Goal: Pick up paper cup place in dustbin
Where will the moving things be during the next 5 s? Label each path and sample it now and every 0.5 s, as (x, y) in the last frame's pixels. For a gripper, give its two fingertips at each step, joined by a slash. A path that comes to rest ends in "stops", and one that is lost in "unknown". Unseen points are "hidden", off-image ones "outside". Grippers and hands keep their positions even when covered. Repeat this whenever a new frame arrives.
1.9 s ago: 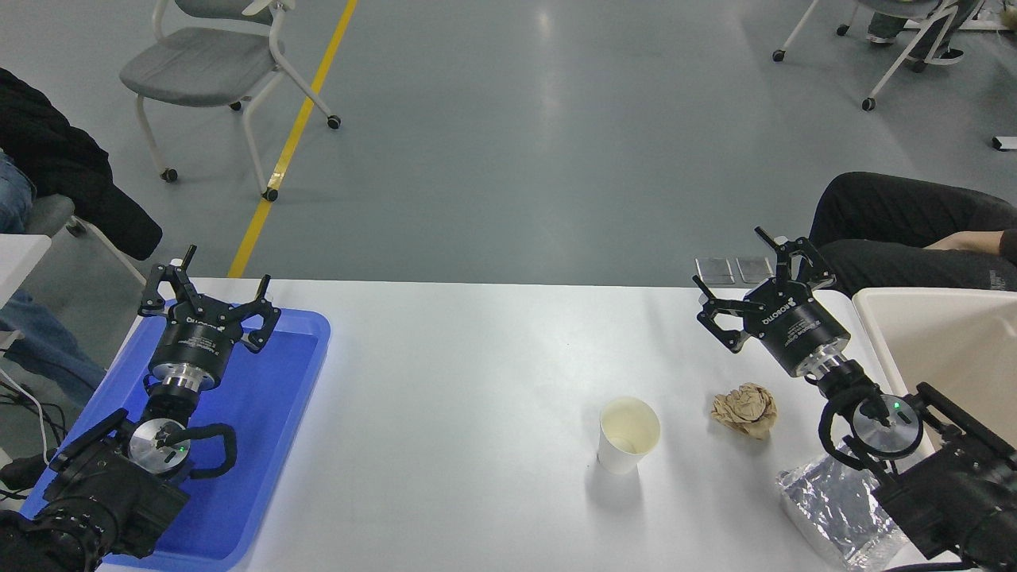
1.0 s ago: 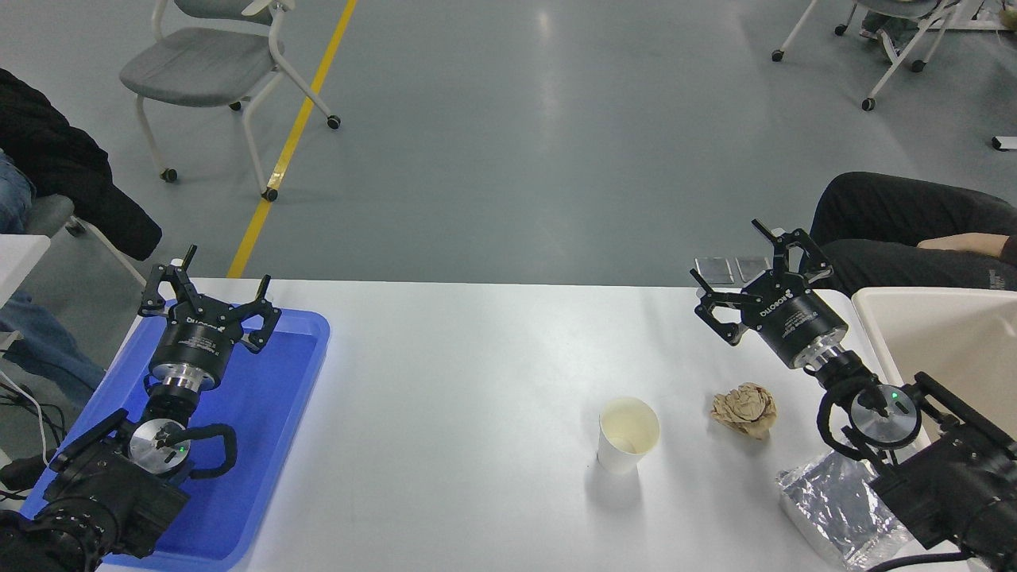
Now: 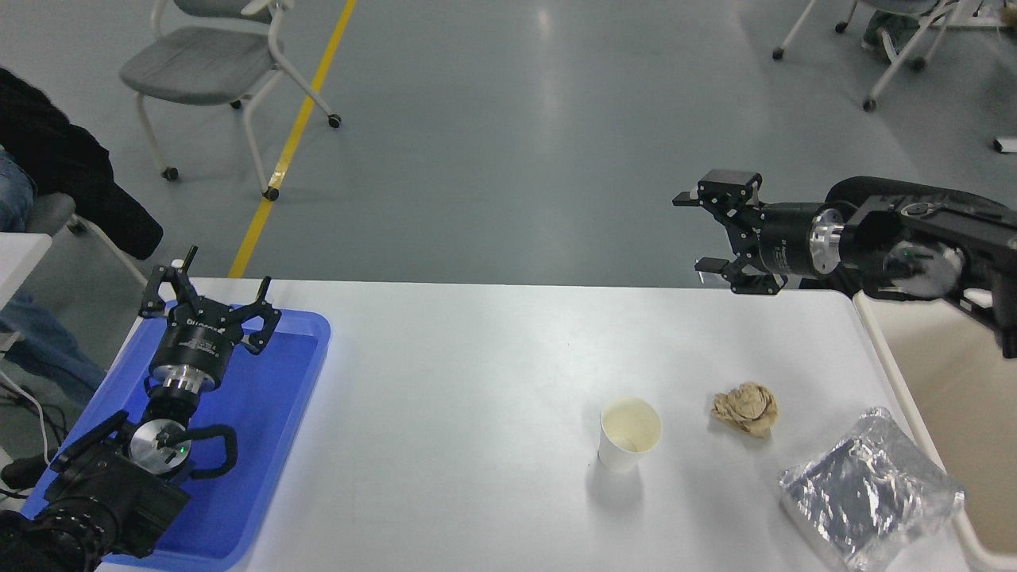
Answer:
robot's right gripper: (677, 202)/(696, 262) (694, 288)/(758, 303) (741, 336)/(817, 319) (794, 361)/(883, 342) (757, 351)/(844, 335) (683, 335)/(757, 324) (656, 373)/(721, 362) (627, 409)/(688, 402) (626, 434)/(671, 429) (646, 436)/(646, 436) (648, 426)/(648, 426)

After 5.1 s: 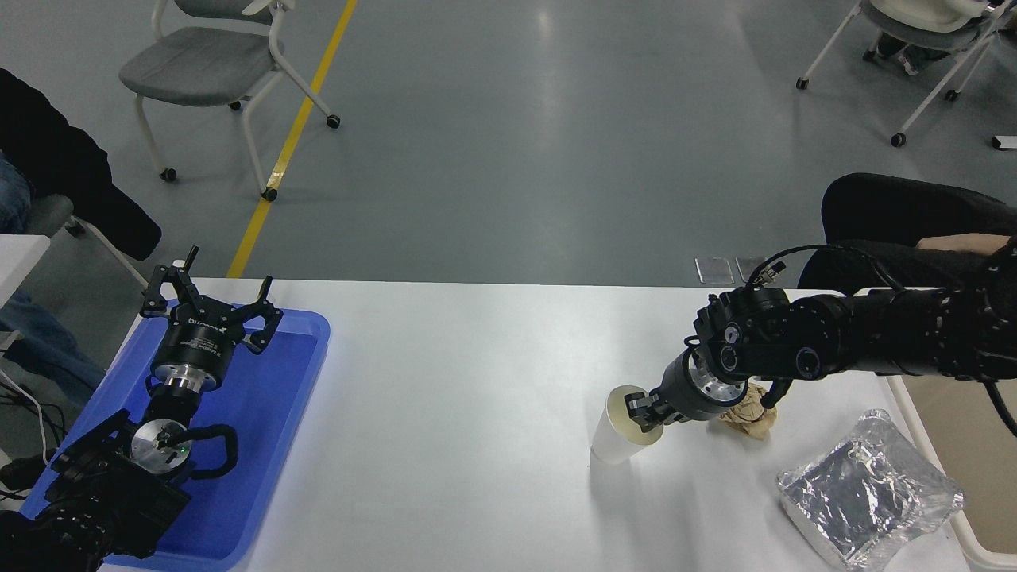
white paper cup: (626, 424) (679, 335) (756, 284) (827, 278) hidden (1012, 348) (1001, 367) (976, 400) (957, 421) hidden hidden
robot's right gripper: (651, 419)/(651, 419) (710, 330)/(710, 330) (787, 279)/(787, 279) (867, 274)/(867, 274) outside outside outside (999, 396)/outside (963, 394)/outside (927, 352)/(1000, 380) (857, 317)/(930, 327)

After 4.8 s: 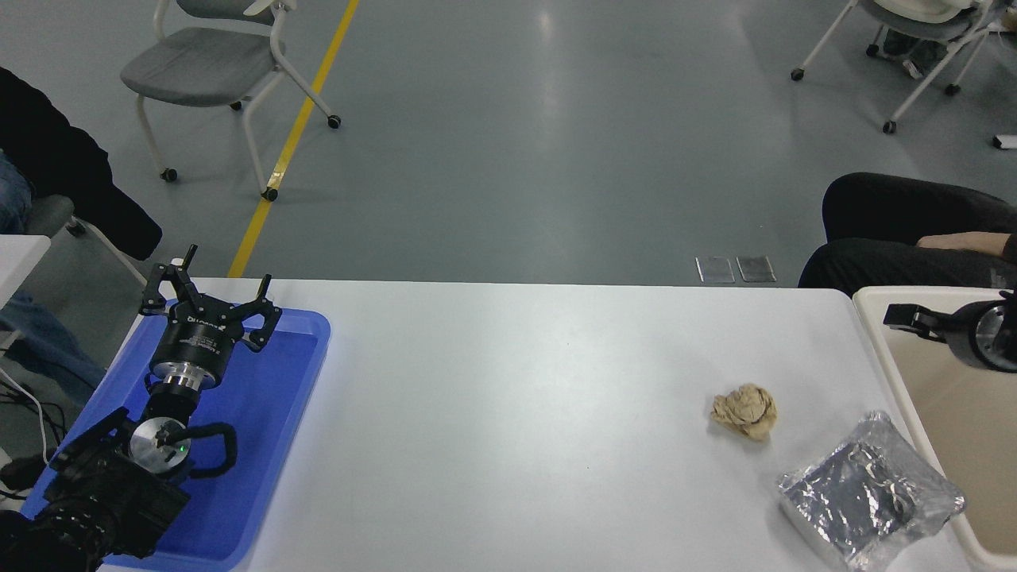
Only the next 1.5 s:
robot's right gripper: (884, 319)/(956, 338) (815, 330)/(889, 321) (733, 353)/(809, 336) (683, 357)/(764, 342)

